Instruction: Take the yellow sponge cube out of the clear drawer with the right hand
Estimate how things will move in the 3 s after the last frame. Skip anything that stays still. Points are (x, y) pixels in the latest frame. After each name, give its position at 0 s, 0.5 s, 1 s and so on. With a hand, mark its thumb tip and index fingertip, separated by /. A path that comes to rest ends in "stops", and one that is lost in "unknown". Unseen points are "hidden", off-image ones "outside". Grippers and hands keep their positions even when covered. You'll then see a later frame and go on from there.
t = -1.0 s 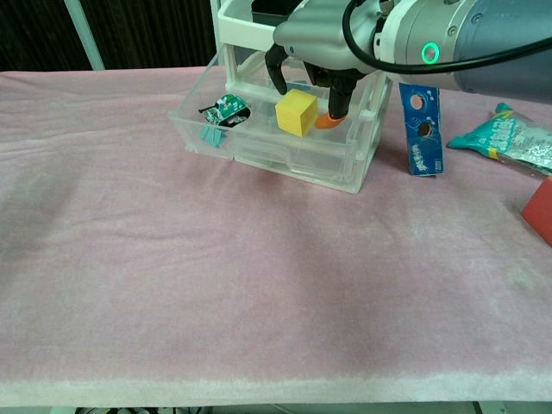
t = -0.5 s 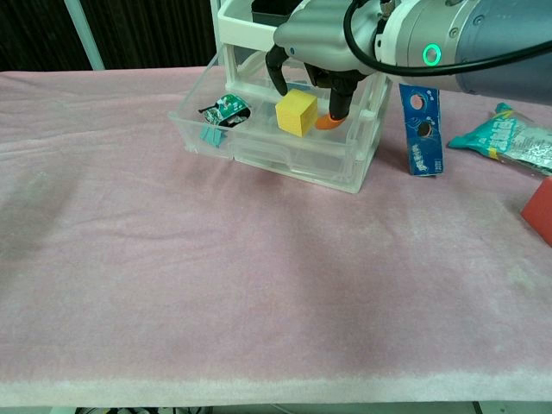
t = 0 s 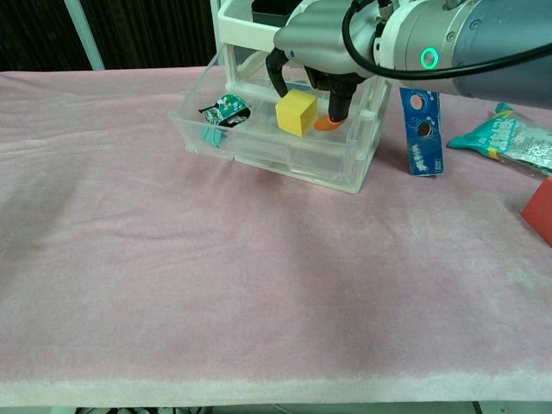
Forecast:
yellow sponge cube: (297, 112) (298, 107) (300, 93) hidden hidden (536, 193) (535, 222)
robot hand with orange thumb tip: (317, 126)/(285, 96) (315, 122)/(285, 93) (313, 103)/(287, 75) outside outside (550, 205)/(535, 178) (549, 233)/(519, 192)

